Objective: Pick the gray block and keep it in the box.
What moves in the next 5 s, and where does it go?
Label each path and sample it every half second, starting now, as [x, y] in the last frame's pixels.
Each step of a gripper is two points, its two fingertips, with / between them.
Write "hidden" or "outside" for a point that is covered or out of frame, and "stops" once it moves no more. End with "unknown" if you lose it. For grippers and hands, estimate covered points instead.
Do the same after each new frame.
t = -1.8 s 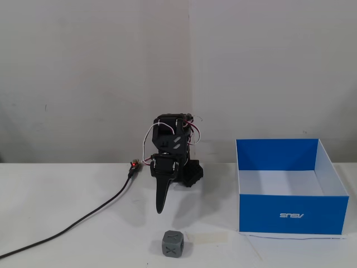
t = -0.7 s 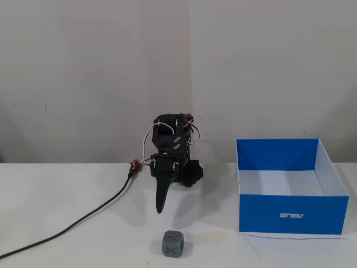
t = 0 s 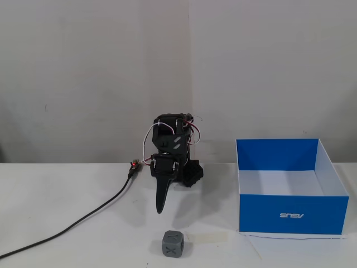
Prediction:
gripper: [163, 216]/[163, 216] [163, 216]/[163, 216] [167, 216]/[167, 216] [168, 209]/[168, 209] [173, 198]/[173, 198] [178, 205]/[178, 205] [179, 218]/[173, 223] [181, 227]/[170, 240] [180, 238]/[169, 254] [181, 243]/[172, 258] [182, 244]/[177, 253]

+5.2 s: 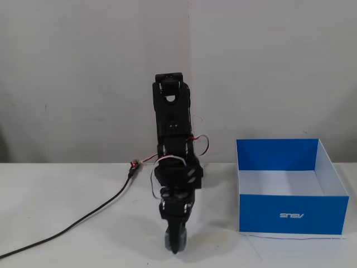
gray block: [176, 239] [213, 195] [269, 164] [290, 192] [283, 188] [279, 185] stops
gripper: [183, 242]/[178, 251] [216, 203]/[219, 208] [270, 160]/[282, 159] [277, 152]/[301, 150] [253, 168]/[262, 167] [169, 194]/[169, 194] [133, 210]/[133, 210] [154, 209]/[154, 209] [160, 215]/[160, 215] stops

